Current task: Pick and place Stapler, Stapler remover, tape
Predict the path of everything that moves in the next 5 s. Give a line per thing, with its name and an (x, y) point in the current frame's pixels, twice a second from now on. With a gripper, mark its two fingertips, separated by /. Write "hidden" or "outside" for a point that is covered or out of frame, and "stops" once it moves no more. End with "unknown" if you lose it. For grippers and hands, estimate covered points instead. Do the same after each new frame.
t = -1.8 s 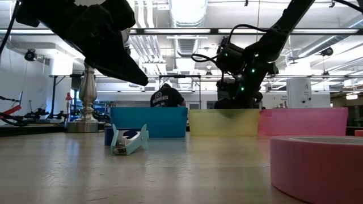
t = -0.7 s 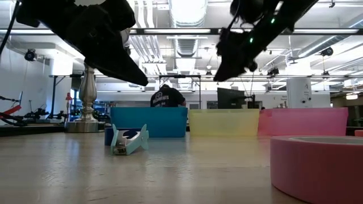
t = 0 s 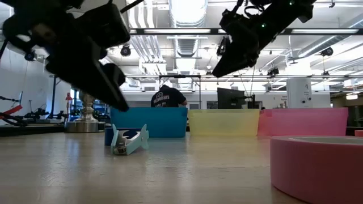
teal staple remover: (130, 141) (130, 141) (130, 141) (142, 140) (153, 139) (158, 140) (167, 140) (174, 140) (176, 140) (174, 139) (171, 138)
robot's left gripper: (126, 109)/(117, 104) (133, 113)/(117, 120) (148, 98)/(127, 108) (137, 142)/(109, 151) (162, 127)/(137, 137) (173, 137)/(151, 147) (176, 146)/(157, 155) (171, 148)/(168, 149) (175, 146)/(169, 148) (178, 142)/(170, 146) (172, 135)/(163, 140)

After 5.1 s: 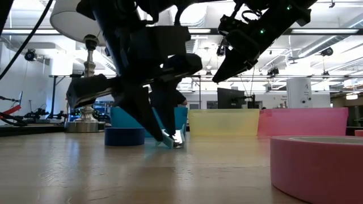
teal staple remover: (171, 138) (170, 137) (170, 137) (173, 136) (192, 117) (220, 87) (224, 92) hidden hidden hidden hidden
robot's left gripper: (171, 135)/(163, 140) (172, 133)/(164, 139) (172, 134)/(164, 139) (166, 143)/(160, 147) (187, 121)/(184, 123) (215, 87)/(214, 89) (217, 94)/(217, 95) (215, 116)/(217, 116) (212, 117)/(214, 117) stops
robot's right gripper: (214, 82)/(216, 82) (214, 82)/(216, 82) (214, 82)/(216, 82) (214, 82)/(216, 82) (224, 83)/(225, 83) (268, 63)/(268, 65) (282, 68)/(280, 70) (280, 65)/(278, 68) stops

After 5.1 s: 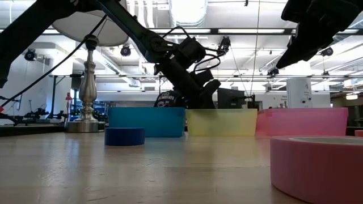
robot's left gripper: (211, 116)/(215, 116) (218, 85)/(221, 83) (206, 62)/(208, 60) (175, 72)/(175, 70) (168, 86)/(168, 84) (169, 85)/(169, 83) stops
robot's right gripper: (280, 65)/(278, 67) (274, 64)/(273, 66) (264, 78)/(264, 80) (317, 71)/(314, 77) outside outside outside outside outside outside (283, 99)/(282, 99)

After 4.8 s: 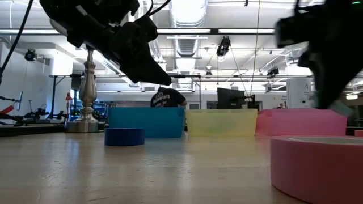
pale green stapler: (332, 105) (292, 109) (251, 113) (227, 115) hidden hidden hidden hidden hidden hidden hidden
robot's right gripper: (322, 108)/(320, 108) (226, 79)/(226, 79) (215, 97)/(217, 97) (226, 118)/(227, 118) (228, 121)/(229, 121) (223, 116)/(226, 116) (238, 96)/(240, 97) (303, 77)/(297, 83) outside outside outside

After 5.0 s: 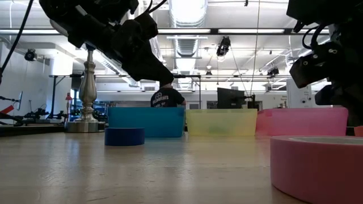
red tape roll: (360, 133) (357, 114) (330, 74) (289, 79) (291, 108) hidden hidden hidden hidden hidden hidden
robot's left gripper: (173, 80)/(173, 77) (173, 80)/(173, 78) (173, 79)/(173, 77) (174, 78)/(174, 76) (174, 78)/(174, 75) (174, 78)/(174, 75) (174, 78)/(174, 75) (169, 74)/(167, 71) (126, 95)/(123, 92) (127, 121)/(123, 120) (125, 139)/(122, 140)
robot's right gripper: outside outside (325, 75)/(323, 76) (287, 81)/(287, 81) (295, 108)/(296, 107) (299, 126)/(301, 125) (294, 123)/(298, 120) (279, 98)/(285, 98) (262, 71)/(266, 75) (256, 86)/(258, 89) (256, 105)/(257, 106)

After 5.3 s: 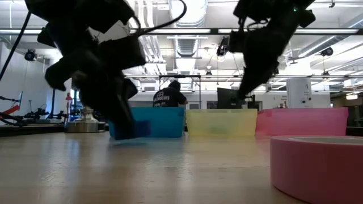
blue tape roll: (132, 130) (156, 94) (180, 58) (204, 22) (209, 15) (214, 12) (231, 33) (257, 63) (269, 65) (285, 93) hidden
robot's left gripper: (133, 132)/(132, 132) (178, 78)/(177, 77) (201, 29)/(200, 27) (208, 11)/(207, 8) outside outside (215, 20)/(212, 8) (213, 29)/(212, 19) (212, 33)/(210, 23) stops
robot's right gripper: (240, 95)/(240, 98) (224, 53)/(216, 59) (226, 35)/(212, 33) (229, 18)/(213, 11) (231, 8)/(214, 1) (228, 4)/(217, 1) (244, 27)/(233, 31) (263, 61)/(255, 65) (267, 59)/(269, 56) (285, 99)/(289, 96) (282, 120)/(285, 116)

